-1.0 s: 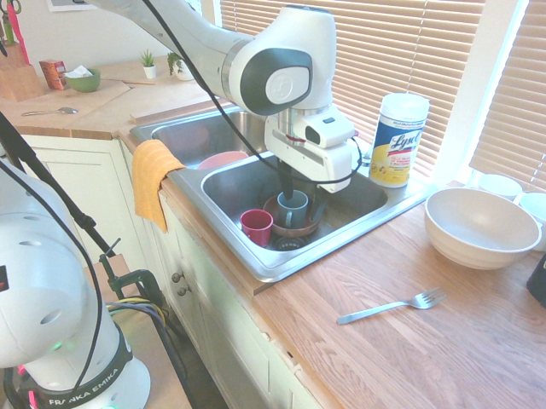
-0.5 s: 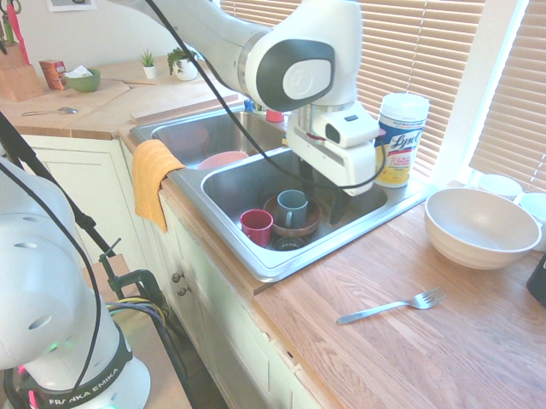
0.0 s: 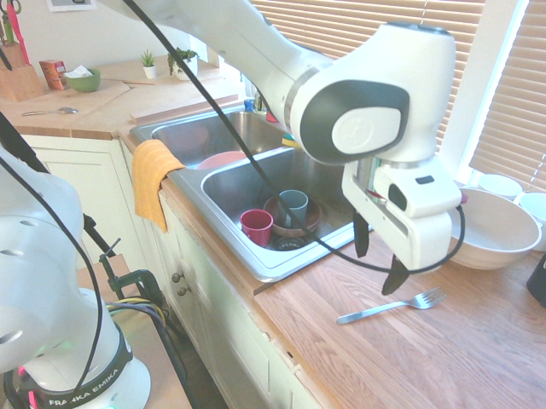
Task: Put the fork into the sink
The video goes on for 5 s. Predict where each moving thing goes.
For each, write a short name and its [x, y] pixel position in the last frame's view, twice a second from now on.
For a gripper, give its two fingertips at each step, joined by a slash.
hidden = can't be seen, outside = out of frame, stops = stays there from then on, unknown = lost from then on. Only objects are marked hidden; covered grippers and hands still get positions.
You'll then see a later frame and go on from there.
silver fork: [392, 306] [392, 306] [392, 306] [392, 306] [383, 259] [371, 201] [352, 175] [322, 197] [311, 218] hidden hidden
gripper: [388, 290]/[363, 255] [395, 321]/[370, 284] [401, 319]/[378, 284] [393, 310]/[381, 292] [385, 303]/[382, 299] [391, 268]/[391, 268] [336, 153]/[336, 153] [312, 189]/[312, 189] [314, 232]/[314, 232] [312, 245]/[312, 245] [315, 235]/[312, 232]

